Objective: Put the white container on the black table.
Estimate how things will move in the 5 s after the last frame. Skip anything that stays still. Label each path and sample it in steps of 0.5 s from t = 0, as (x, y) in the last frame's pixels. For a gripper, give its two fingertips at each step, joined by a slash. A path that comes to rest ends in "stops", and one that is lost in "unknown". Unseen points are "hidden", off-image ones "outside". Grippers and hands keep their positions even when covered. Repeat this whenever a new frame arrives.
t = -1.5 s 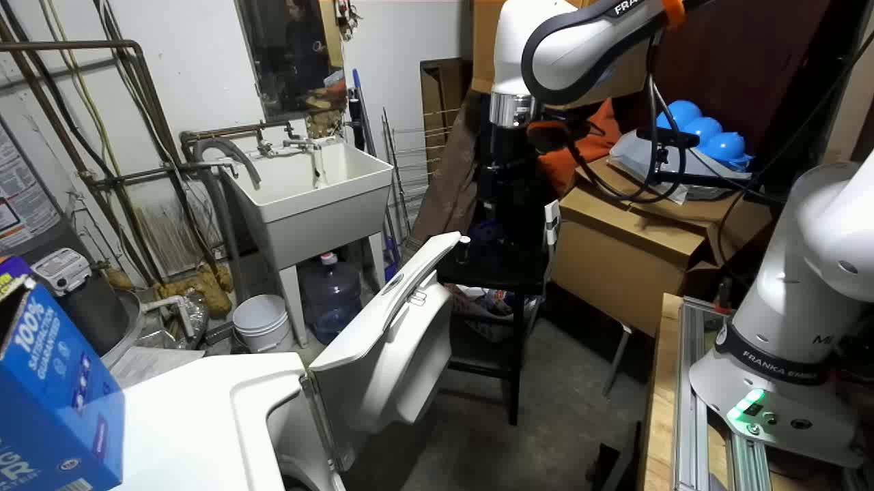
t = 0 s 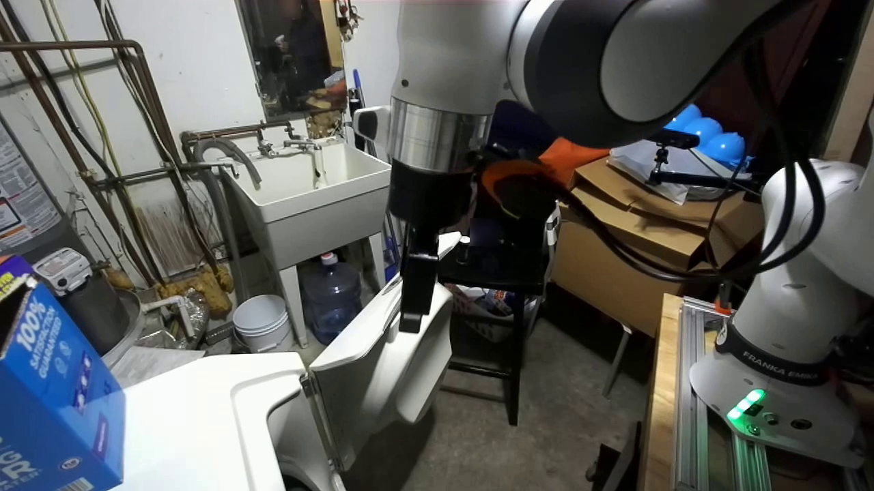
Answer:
gripper: (411, 277)/(407, 324) (394, 290)/(393, 341) (315, 313)/(325, 375) (153, 421)/outside outside outside outside outside outside outside (193, 477)/outside

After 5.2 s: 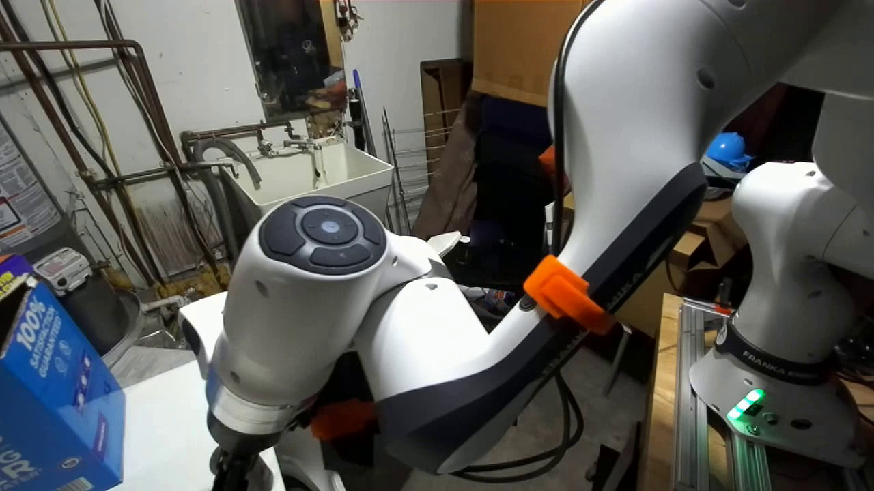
white container: (257, 487) (271, 423) (317, 353) (380, 280) (403, 267) (460, 251) (489, 247) (516, 245) (520, 244) (518, 241) (515, 238)
gripper: (234, 445)/(222, 485) (250, 424)/(236, 461) (334, 283)/(320, 300) (382, 256)/(368, 269) (403, 242)/(388, 252) (468, 207)/(453, 212) (528, 215)/(513, 217) (530, 235)/(516, 235) (528, 236)/(513, 236) stops

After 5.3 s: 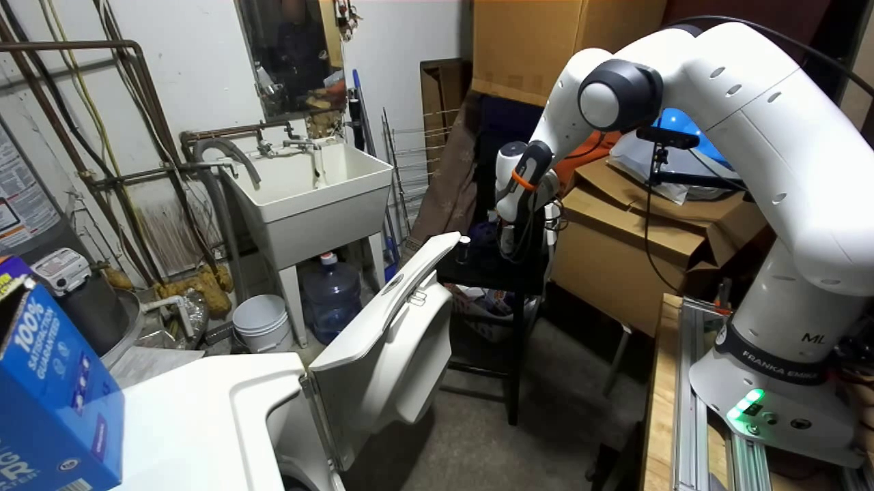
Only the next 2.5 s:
white container: (508, 240) (498, 252) stops
gripper: (514, 231)/(501, 231) (502, 243)/(490, 246) (500, 245)/(489, 248) (498, 245)/(487, 247) (500, 243)/(483, 247) (502, 222)/(478, 224)

